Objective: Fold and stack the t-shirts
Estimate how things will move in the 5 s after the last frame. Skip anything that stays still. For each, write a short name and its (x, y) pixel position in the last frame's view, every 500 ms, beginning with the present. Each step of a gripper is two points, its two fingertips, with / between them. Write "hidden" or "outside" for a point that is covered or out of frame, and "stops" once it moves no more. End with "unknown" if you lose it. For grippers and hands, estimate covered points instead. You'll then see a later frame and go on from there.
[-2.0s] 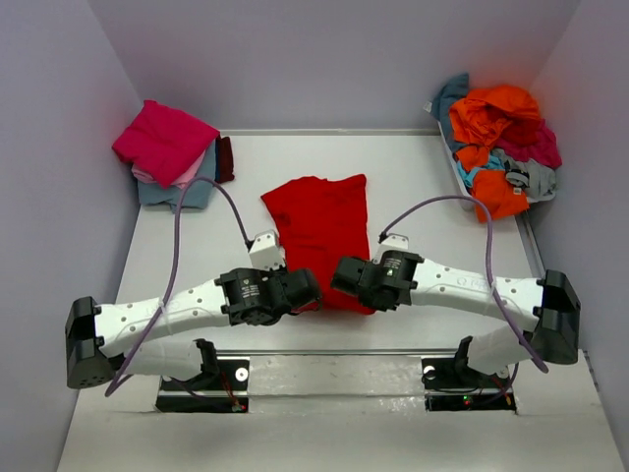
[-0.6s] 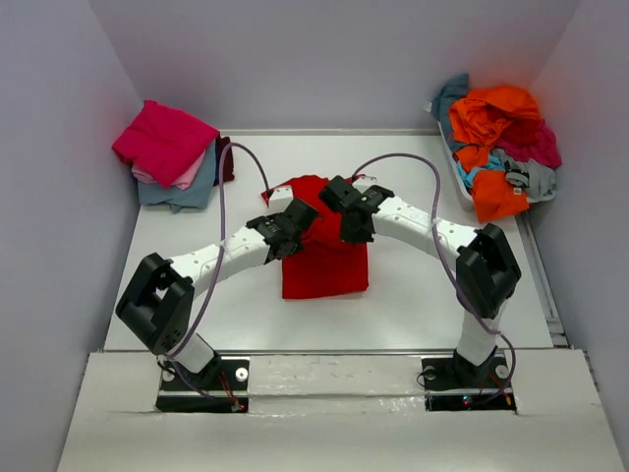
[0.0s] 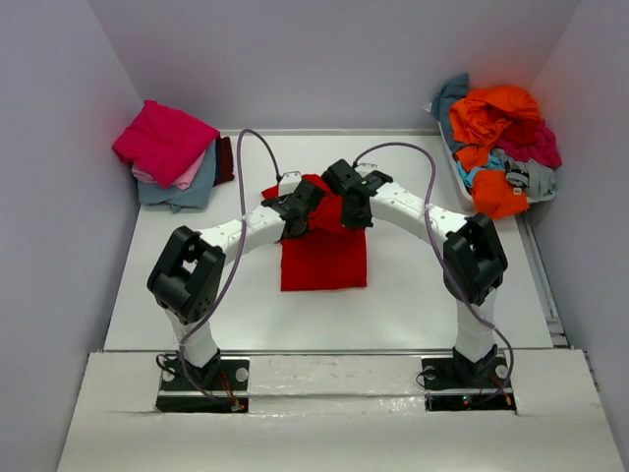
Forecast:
left gripper: (292, 237)/(296, 237) (289, 234)/(299, 233) (285, 233)/(303, 230) (282, 233)/(306, 229) (278, 245)/(304, 241) (275, 246)/(307, 242) (273, 243)/(311, 239) (273, 242)/(311, 237) (274, 237)/(311, 231) (275, 231)/(312, 225) (276, 228)/(313, 220)
right gripper: (354, 228)/(358, 228) (350, 225)/(362, 225) (345, 223)/(367, 224) (340, 222)/(371, 224) (339, 239)/(370, 242) (336, 236)/(368, 239) (338, 225)/(369, 228) (344, 220)/(375, 223) (350, 218)/(380, 222) (356, 216)/(386, 220) (359, 220)/(388, 225)

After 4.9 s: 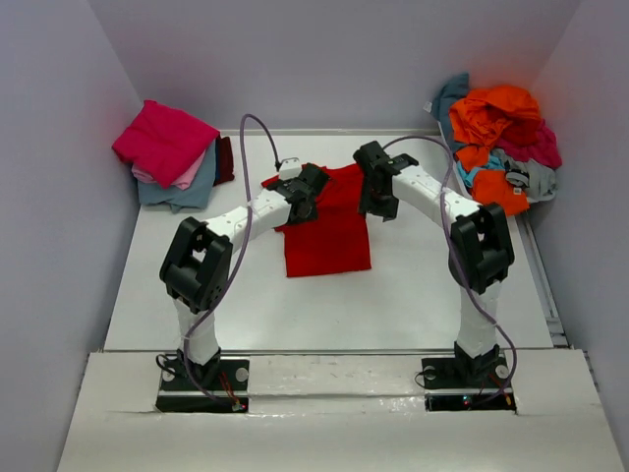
left gripper: (276, 227)/(313, 220) (275, 229)/(313, 221) (272, 227)/(310, 219) (270, 226)/(308, 218) (269, 225)/(306, 218) (268, 225)/(306, 217) (267, 225)/(306, 217) (266, 226)/(304, 218) (265, 225)/(303, 217) (261, 247)/(300, 238) (260, 264)/(298, 255)
right gripper: (361, 214)/(390, 219) (353, 238)/(382, 241) (350, 255)/(379, 258) (355, 260)/(382, 264) (357, 261)/(385, 265) (356, 270)/(383, 273) (364, 275)/(390, 279) (366, 275)/(392, 278) (360, 264)/(387, 267) (353, 261)/(379, 265) (347, 261)/(373, 265)

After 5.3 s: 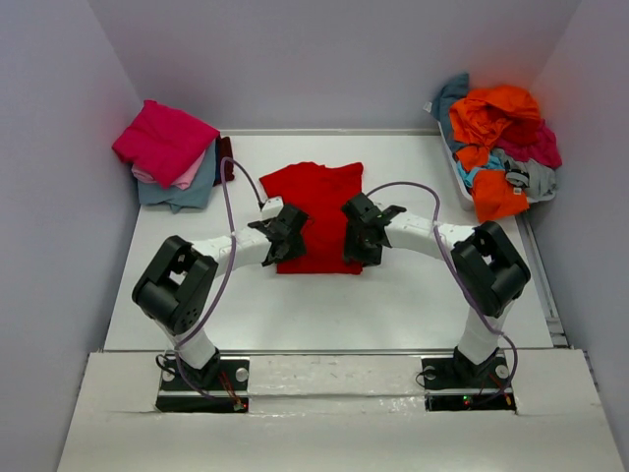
red t-shirt: (316, 217) (316, 215) (316, 230) (315, 244) (315, 258) (313, 271) (306, 266) (300, 261) (294, 254) (290, 244) (289, 239)
left gripper: (263, 265)/(298, 256) (275, 264)/(280, 262) (278, 280)/(283, 278) (282, 296)/(286, 295) (285, 313)/(289, 312) (279, 316)/(283, 315) (275, 296)/(279, 295) (272, 274)/(276, 273) (267, 251)/(271, 250) (268, 236)/(272, 235) (260, 230)/(283, 223)
right gripper: (346, 262)/(371, 265) (346, 262)/(368, 265) (353, 268)/(369, 271) (360, 275)/(370, 277) (367, 282)/(371, 283) (370, 288)/(374, 289) (355, 270)/(359, 270) (345, 251)/(349, 252) (338, 233)/(342, 234) (334, 225)/(338, 226) (332, 220)/(337, 221)

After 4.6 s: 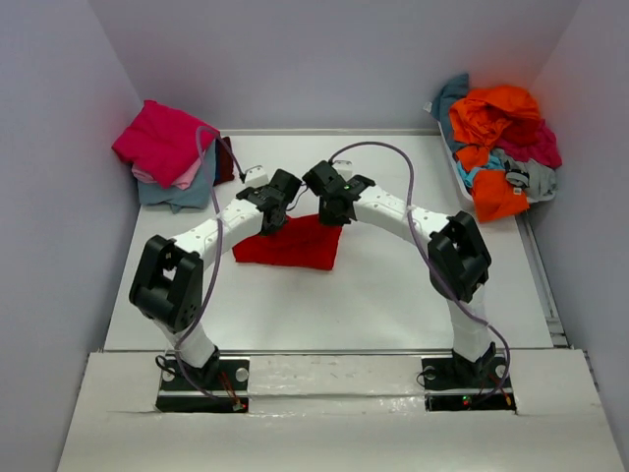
red t-shirt: (289, 242) (290, 238) (290, 236) (290, 236) (290, 235) (295, 231) (295, 226) (294, 223) (294, 220) stops
left gripper: (268, 233)/(273, 232) (257, 230)/(285, 220) (246, 235)/(286, 220) (236, 247)/(279, 228) (233, 262)/(279, 242) (242, 250)/(287, 232) (250, 225)/(294, 209) (251, 211)/(294, 194) (246, 204)/(288, 186) (239, 234)/(283, 214) (246, 224)/(290, 206)
right gripper: (333, 224)/(337, 225) (332, 219)/(336, 220) (334, 219)/(339, 220) (338, 223)/(343, 224) (338, 231)/(343, 232) (337, 227)/(341, 228) (335, 229)/(340, 230) (335, 228)/(340, 229) (326, 210)/(331, 211) (331, 210)/(336, 211) (334, 215)/(339, 216)

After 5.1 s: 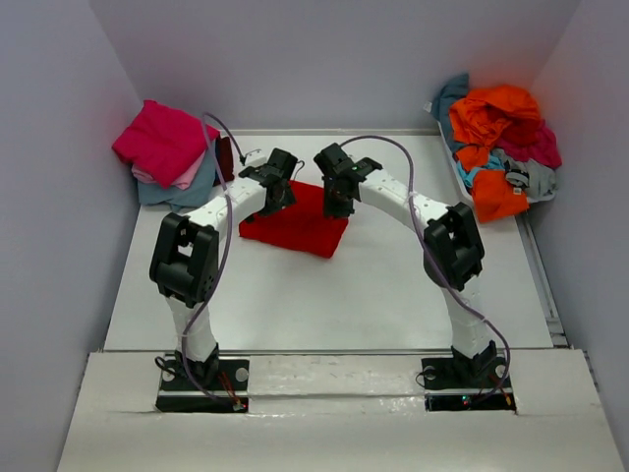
red t-shirt: (295, 218) (294, 220) (295, 222) (292, 224) (285, 228) (275, 234) stops
left gripper: (248, 221)/(292, 204) (248, 233)/(292, 217) (245, 242)/(290, 224) (237, 246)/(280, 225) (230, 251)/(273, 229) (226, 249)/(270, 229) (238, 242)/(282, 225) (244, 242)/(288, 226) (237, 245)/(278, 228) (230, 249)/(269, 229) (226, 250)/(266, 230)
right gripper: (335, 216)/(340, 217) (319, 241)/(324, 242) (323, 250)/(328, 251) (328, 254)/(334, 255) (334, 259)/(343, 260) (330, 245)/(342, 247) (317, 241)/(329, 242) (308, 236)/(320, 237) (311, 243)/(325, 244) (318, 246)/(333, 247) (329, 241)/(342, 243)

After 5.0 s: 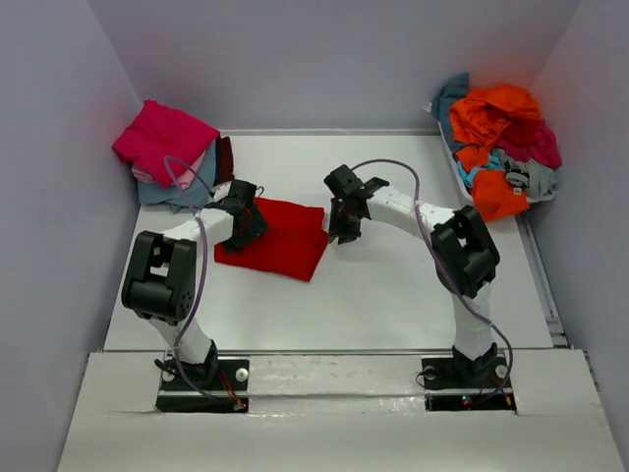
red t-shirt: (272, 238) (272, 238) (272, 238) (272, 238) (272, 238) (272, 238) (272, 238) (272, 238) (271, 238) (277, 240) (288, 242)
left gripper: (226, 250)/(266, 230) (226, 250)/(266, 230) (226, 250)/(266, 230) (227, 250)/(268, 230) (227, 250)/(268, 230) (228, 250)/(268, 230) (228, 250)/(268, 230) (228, 250)/(268, 230) (228, 250)/(268, 231) (235, 249)/(276, 233) (246, 249)/(288, 236)
right gripper: (329, 241)/(342, 243) (321, 250)/(337, 254) (313, 261)/(332, 265) (311, 252)/(330, 262) (311, 245)/(329, 260) (313, 242)/(330, 258) (312, 241)/(327, 258) (305, 240)/(320, 256) (306, 244)/(315, 254) (314, 247)/(320, 253) (327, 250)/(331, 254)

